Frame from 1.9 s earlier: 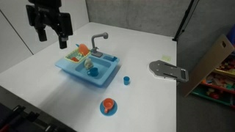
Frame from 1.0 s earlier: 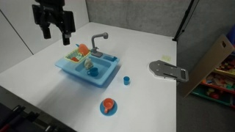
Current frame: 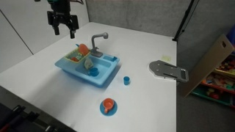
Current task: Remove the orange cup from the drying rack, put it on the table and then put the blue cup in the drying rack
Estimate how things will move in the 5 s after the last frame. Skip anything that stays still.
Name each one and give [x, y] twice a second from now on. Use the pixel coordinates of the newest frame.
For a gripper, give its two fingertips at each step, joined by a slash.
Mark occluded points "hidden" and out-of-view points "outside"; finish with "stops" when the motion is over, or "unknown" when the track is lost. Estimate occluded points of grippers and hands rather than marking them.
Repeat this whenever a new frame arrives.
gripper: [72, 39]/[58, 36] [73, 39]/[61, 36] [74, 43]/[65, 40] [76, 49]/[68, 45] [76, 50]/[67, 46] [77, 53]/[69, 49] [77, 56]/[69, 52] [78, 59]/[69, 55] [78, 61]/[69, 57] stops

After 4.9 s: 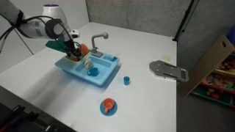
orange tumbler cup: [75, 60] [75, 60] [75, 60] [77, 57] [79, 53] [82, 50] [86, 54] [90, 57] [100, 65] [110, 73] [117, 78]
gripper: [79, 60]/[70, 57] [78, 61]/[69, 58] [77, 61]/[72, 60] [79, 58]/[75, 57] [81, 53]/[77, 52] [84, 50]/[80, 49] [83, 50]/[79, 49] [91, 57]/[87, 55] [102, 65]/[98, 61] [111, 74]/[108, 70] [119, 80]/[116, 75]

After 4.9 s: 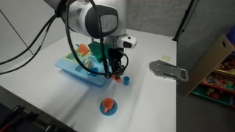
orange tumbler cup: [117, 78] [116, 78] [118, 78] [124, 83] [128, 91] [131, 97] [134, 103] [133, 103] [131, 100] [132, 97] [133, 93]
gripper: [117, 79]/[114, 75] [116, 78]/[113, 73] [118, 78]/[115, 74] [124, 84]/[122, 80] [129, 93]/[127, 88] [134, 103]/[132, 97] [135, 106]/[132, 101] [135, 107]/[132, 99] [136, 107]/[131, 96] [137, 107]/[133, 94] [135, 103]/[134, 90]

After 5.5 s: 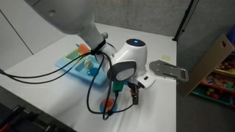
orange tumbler cup: [134, 91] [136, 90] [140, 87] [145, 84] [148, 82] [153, 81] [157, 81] [159, 81] [155, 81] [152, 81] [150, 81]
gripper: [135, 103]/[134, 90] [135, 101]/[134, 88] [137, 98]/[136, 85] [140, 97]/[139, 85] [141, 95]/[140, 83] [138, 91]/[136, 79] [134, 88]/[131, 77] [131, 89]/[128, 77] [129, 90]/[126, 78] stops

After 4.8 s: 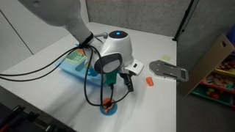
orange tumbler cup: [150, 81] [150, 81] [154, 81] [157, 81] [157, 81] [154, 81] [151, 81] [152, 81] [155, 81] stops
blue tumbler cup: [126, 80] [126, 80] [126, 80] [126, 81] [128, 83] [127, 80] [126, 75] [118, 70] [110, 66] [96, 62] [81, 58]
gripper: [130, 91]/[127, 79] [131, 91]/[127, 80] [131, 91]/[128, 80] [131, 91]/[128, 81] [129, 88]/[128, 85] [129, 85]/[129, 84] [127, 78]/[127, 77] [120, 71]/[120, 71] [113, 68]/[112, 67] [99, 63]/[99, 62] [83, 58]/[82, 58]

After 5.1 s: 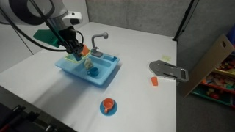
blue tumbler cup: [77, 57] [76, 56] [72, 55] [67, 55] [65, 58] [68, 60] [69, 61] stops
gripper: [80, 57]/[79, 57] [79, 57]/[78, 57] [75, 55]/[74, 55] [70, 55]/[69, 55] [68, 58]/[67, 58] [71, 61]/[70, 61] [72, 62]/[71, 62] [72, 61]/[72, 61] [72, 62]/[71, 62] [73, 62]/[71, 62] [76, 61]/[67, 58]

